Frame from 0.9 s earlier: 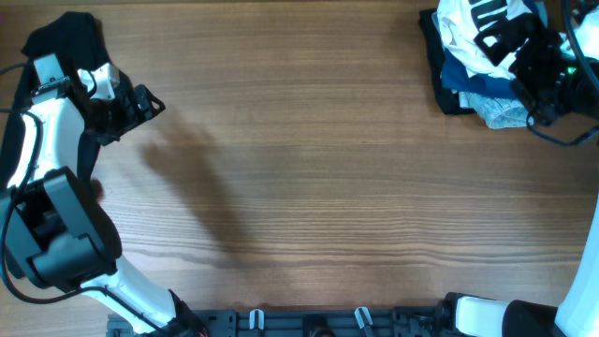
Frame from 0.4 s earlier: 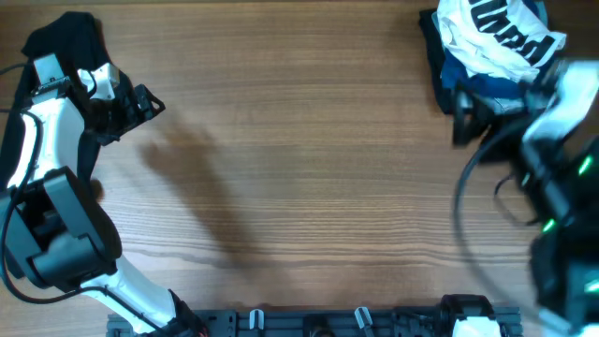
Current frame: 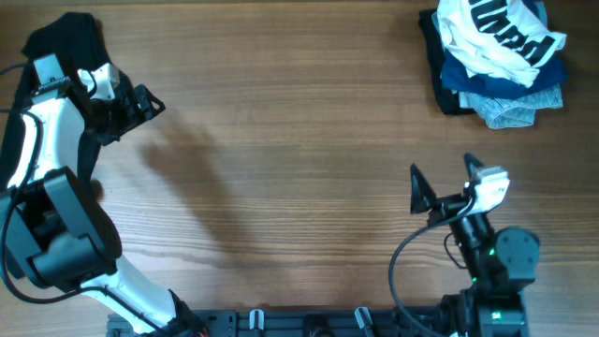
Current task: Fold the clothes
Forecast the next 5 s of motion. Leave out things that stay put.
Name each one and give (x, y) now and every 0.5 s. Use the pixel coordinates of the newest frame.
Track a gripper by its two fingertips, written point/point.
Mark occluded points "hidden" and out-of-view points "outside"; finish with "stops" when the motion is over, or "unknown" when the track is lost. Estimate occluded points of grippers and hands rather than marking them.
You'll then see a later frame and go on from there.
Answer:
robot's left gripper: (132, 124)/(164, 106) (132, 124)/(165, 106) (132, 124)/(165, 106) (131, 120)/(164, 102) (154, 62)/(203, 67) (136, 81)/(196, 97) (151, 145)/(209, 158) (155, 164)/(210, 174) (153, 166)/(207, 173) (165, 177)/(213, 180) (165, 177)/(212, 180)
robot's right gripper: (414, 167)/(463, 156) (410, 179)/(458, 167) stops

